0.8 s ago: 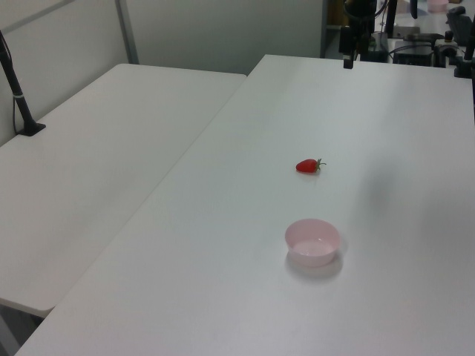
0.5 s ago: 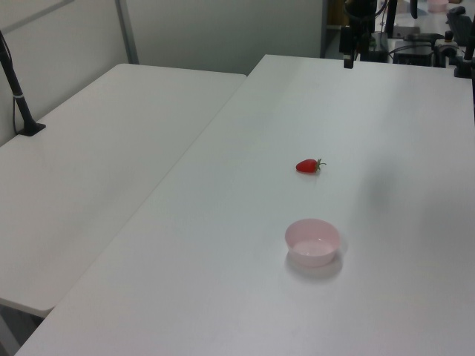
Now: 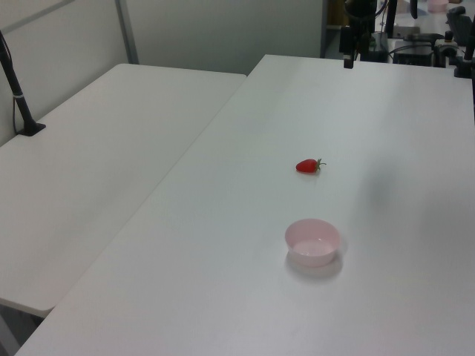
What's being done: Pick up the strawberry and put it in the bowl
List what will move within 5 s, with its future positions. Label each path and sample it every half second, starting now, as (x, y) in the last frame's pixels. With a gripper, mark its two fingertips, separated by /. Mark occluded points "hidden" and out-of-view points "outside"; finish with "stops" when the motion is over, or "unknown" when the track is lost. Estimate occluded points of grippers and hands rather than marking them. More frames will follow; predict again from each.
red strawberry: (309, 166) (309, 166) (309, 166) (309, 166) (309, 166) (306, 161) (306, 163) (320, 196) (316, 217) (308, 237) (305, 248)
gripper: (364, 55)/(349, 68) (356, 60)/(341, 73) (331, 96)/(318, 110) (318, 142)/(308, 158) (315, 156)/(308, 171) (312, 165)/(308, 174) (310, 157)/(307, 167) (324, 196)/(326, 209) (314, 216)/(316, 229) (314, 222)/(316, 239) (305, 182)/(304, 209)

